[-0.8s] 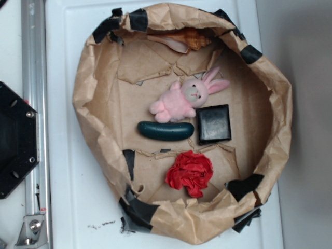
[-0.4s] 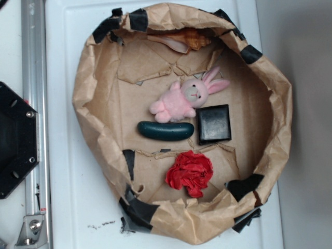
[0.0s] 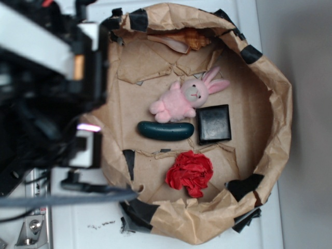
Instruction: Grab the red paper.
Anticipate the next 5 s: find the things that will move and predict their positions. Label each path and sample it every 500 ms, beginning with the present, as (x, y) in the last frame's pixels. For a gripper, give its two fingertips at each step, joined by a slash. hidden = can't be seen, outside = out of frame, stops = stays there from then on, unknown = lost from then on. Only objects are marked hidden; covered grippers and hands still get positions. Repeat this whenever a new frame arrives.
crumpled red paper: (190, 173) (190, 173) (190, 173) (195, 180) (200, 186) (205, 190) (209, 183) (214, 175) (216, 171) (207, 171) (201, 171)
robot's right gripper: (91, 55)/(88, 129) (188, 62)/(171, 115) (203, 104)/(168, 140) (208, 155)/(167, 181) (205, 177)/(177, 195) (204, 154)/(189, 168) (223, 112)/(189, 148) (227, 148)/(187, 179) (223, 159)/(186, 185) (212, 162)/(187, 183) (202, 132)/(186, 154)

